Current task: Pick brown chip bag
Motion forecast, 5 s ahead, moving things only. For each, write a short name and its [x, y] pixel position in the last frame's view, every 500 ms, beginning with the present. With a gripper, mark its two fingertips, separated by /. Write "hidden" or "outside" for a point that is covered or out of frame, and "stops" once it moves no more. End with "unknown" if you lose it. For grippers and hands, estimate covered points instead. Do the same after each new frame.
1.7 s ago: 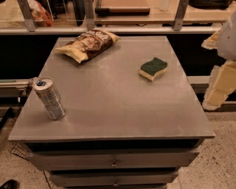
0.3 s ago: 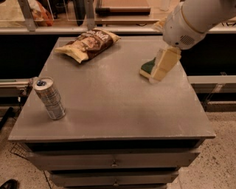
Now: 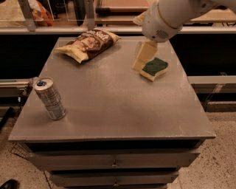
brown chip bag: [88, 45] [88, 45] [88, 45] [87, 45] [86, 45] [85, 44] [83, 44] [83, 43] [83, 43] [83, 43] [83, 46]
robot gripper: [134, 69]/[134, 21] [109, 62]/[114, 18] [89, 58]/[98, 23] [76, 56]/[87, 30] [68, 58]/[80, 32] [70, 56]/[79, 35] [71, 54]/[77, 37] [72, 52]/[76, 39] [72, 52]/[76, 39] [72, 52]/[76, 39] [73, 54]/[81, 35]

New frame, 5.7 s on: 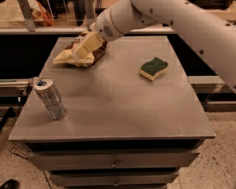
brown chip bag: [84, 50] [84, 50] [84, 50] [84, 50] [84, 50] [84, 50] [84, 50] [84, 50] [86, 42] [89, 32] [93, 21]
robot gripper: [74, 57]/[90, 27] [104, 59]/[122, 20] [135, 61]/[154, 13] [119, 60]/[136, 14] [97, 64]/[115, 19] [82, 67]/[100, 28] [73, 68]/[88, 36] [76, 61]/[84, 44] [80, 48]/[84, 38] [84, 33]/[88, 26] [88, 18]/[91, 13]

